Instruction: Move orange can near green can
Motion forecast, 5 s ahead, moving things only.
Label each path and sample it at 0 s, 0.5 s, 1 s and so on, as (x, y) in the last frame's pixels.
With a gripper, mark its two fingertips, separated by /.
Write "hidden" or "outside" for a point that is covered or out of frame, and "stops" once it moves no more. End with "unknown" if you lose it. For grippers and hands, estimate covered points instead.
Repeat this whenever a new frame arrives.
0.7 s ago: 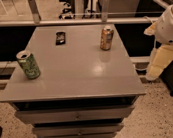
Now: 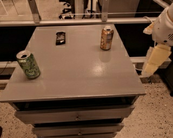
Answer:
orange soda can: (107, 38) (107, 38) (107, 38) (107, 38) (107, 38) (107, 38) (107, 37) (107, 35) (106, 32) (96, 36) (73, 43)
robot gripper: (144, 75)/(144, 32) (132, 63)/(139, 28) (121, 53)/(132, 24) (112, 47)/(124, 23) (106, 44)/(117, 25) (102, 42)/(111, 28) (100, 38)/(107, 28) (100, 35)/(105, 27) (100, 32)/(104, 23) (90, 36)/(94, 27) (66, 44)/(71, 33)

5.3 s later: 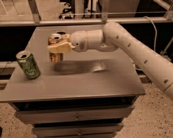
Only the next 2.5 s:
orange soda can: (56, 48) (46, 52) (41, 55) (41, 60) (42, 61) (42, 61)
green soda can: (28, 65) (28, 65) (26, 65) (24, 66) stops
robot gripper: (48, 49)/(54, 38) (38, 53)/(44, 42) (33, 57)/(39, 44) (35, 65)/(38, 45) (46, 64)/(48, 41) (62, 58)/(63, 33)

